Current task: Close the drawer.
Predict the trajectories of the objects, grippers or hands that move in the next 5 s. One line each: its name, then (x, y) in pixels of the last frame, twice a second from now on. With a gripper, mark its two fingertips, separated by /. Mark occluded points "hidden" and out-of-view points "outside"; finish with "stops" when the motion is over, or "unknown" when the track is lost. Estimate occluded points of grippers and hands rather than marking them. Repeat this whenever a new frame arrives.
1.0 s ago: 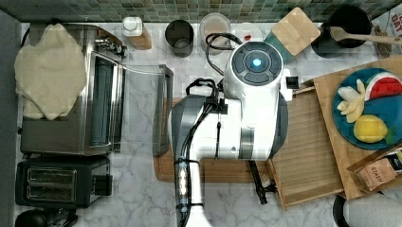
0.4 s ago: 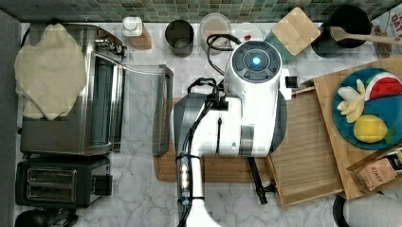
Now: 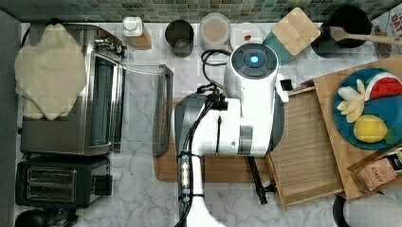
wooden drawer with black handle: (300, 147) (300, 147) (300, 147) (300, 147) (300, 147) (300, 147) (300, 147) (301, 146) (307, 144) (343, 134) (361, 129)
gripper: (240, 121)/(235, 118) (236, 130)/(230, 128) (235, 134)/(229, 133) (228, 145)/(222, 145) (220, 159)/(215, 160) (229, 152)/(224, 154) (242, 154)/(237, 155) (250, 161)/(245, 162) (256, 157)/(252, 159) (290, 149)/(286, 151) (312, 144)/(308, 145)

